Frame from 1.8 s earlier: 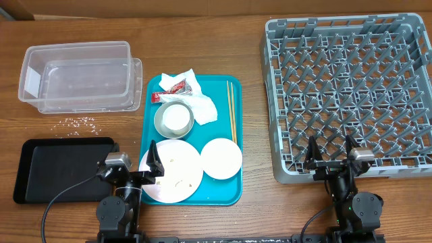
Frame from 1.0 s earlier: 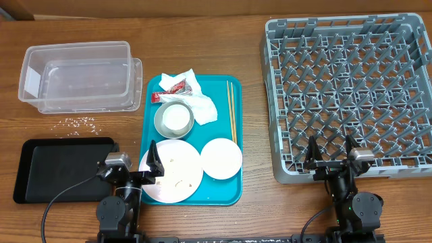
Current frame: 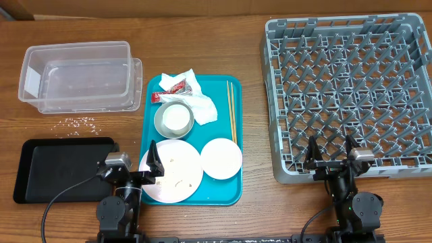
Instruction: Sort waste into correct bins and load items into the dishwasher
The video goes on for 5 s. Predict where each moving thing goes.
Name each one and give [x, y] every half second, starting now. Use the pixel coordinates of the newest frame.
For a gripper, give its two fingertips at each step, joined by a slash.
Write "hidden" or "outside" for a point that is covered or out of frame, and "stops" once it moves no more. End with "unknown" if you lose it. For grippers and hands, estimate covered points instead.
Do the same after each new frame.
robot's left gripper: [118, 144]/[152, 141] [118, 144]/[152, 141] [118, 144]/[152, 141] [118, 144]/[152, 141] [118, 144]/[152, 141] [118, 144]/[152, 141] [118, 144]/[152, 141] [118, 144]/[152, 141] [130, 135]/[158, 137] [101, 111]/[141, 107] [123, 54]/[161, 51]

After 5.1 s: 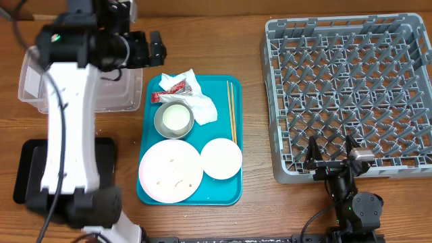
large white napkin: [196, 106] [196, 106] [196, 106] [197, 106] [192, 98] [187, 90] [183, 84] [164, 65] [93, 56] [89, 80] [92, 86]
red wrapper: [171, 92] [171, 92] [171, 92] [171, 92] [166, 90] [161, 89] stops
robot's left gripper: [130, 58]/[166, 52] [154, 88]/[180, 77] [158, 103]/[180, 93] [163, 104]/[179, 97] [175, 101]/[176, 101] [172, 87]/[172, 87] [166, 74]/[166, 74] [142, 55]/[142, 55] [56, 48]/[56, 48] [52, 61]/[67, 40] [135, 50]/[155, 46]

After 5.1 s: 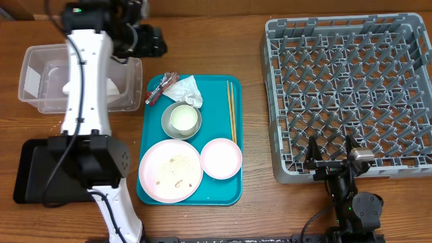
red wrapper: [161, 89] [161, 89] [161, 89] [161, 89] [161, 89] [159, 79] [155, 61] [109, 73] [90, 77] hidden [90, 77]
robot's left gripper: [143, 50]/[166, 49] [154, 68]/[178, 76] [156, 68]/[178, 76] [159, 74]/[178, 81] [160, 75]/[176, 81] [166, 87]/[172, 89] [159, 44]/[159, 44] [71, 58]/[81, 46] [94, 60]/[103, 52] [165, 83]/[179, 77] [162, 96]/[178, 87]

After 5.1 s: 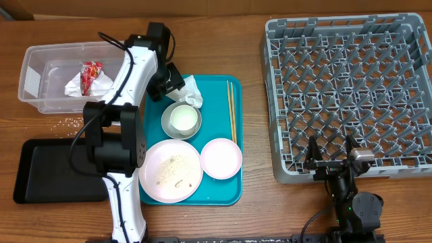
crumpled white napkin: [182, 90] [183, 91] [184, 91] [178, 84] [134, 57] [68, 81] [72, 89] [73, 92] stops
robot's left gripper: [162, 98]/[178, 89] [164, 96]/[177, 88] [169, 98]/[172, 96] [167, 73]/[167, 72] [105, 44]/[105, 44] [46, 68]/[55, 54] [107, 65]/[119, 55] [164, 73]/[171, 72] [170, 76]/[205, 75] [135, 82]/[171, 74] [67, 86]/[106, 64]

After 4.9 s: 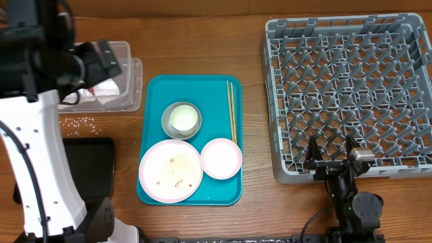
white cup: [184, 119] [184, 119] [184, 119] [184, 119] [184, 119] [184, 119] [184, 119] [184, 119] hidden hidden [292, 50]
robot's left gripper: [74, 84]/[114, 64] [33, 103]/[64, 71] [44, 106]/[72, 78] [44, 100]/[71, 71] [31, 108]/[62, 81] [20, 114]/[52, 86] [6, 120]/[39, 93] [9, 120]/[41, 92] stops
robot's right gripper: [312, 137]/[347, 135] [312, 137]/[347, 135] [305, 159]/[330, 132] [301, 106]/[328, 80] [186, 94]/[214, 74] [156, 126]/[180, 105] [158, 119]/[180, 109] [164, 121]/[181, 115] [166, 125]/[175, 121] [168, 116]/[169, 116] [245, 49]/[245, 49]

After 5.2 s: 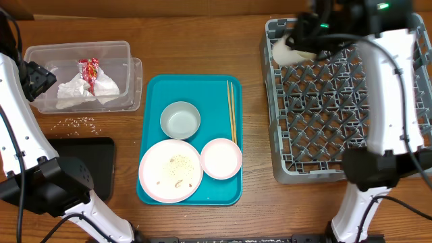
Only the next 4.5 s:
white cup: [292, 50] [296, 67] [298, 69] [303, 69] [310, 71] [314, 71] [321, 75] [324, 81] stops
robot's right gripper: [287, 45]/[287, 45] [304, 63]/[304, 63] [307, 63]/[307, 63] [319, 57]/[319, 57] [321, 64]/[321, 64] [324, 67]/[324, 68] [348, 79]/[349, 82] [341, 55]/[344, 57] [313, 73]/[313, 73] [333, 73]/[333, 73]

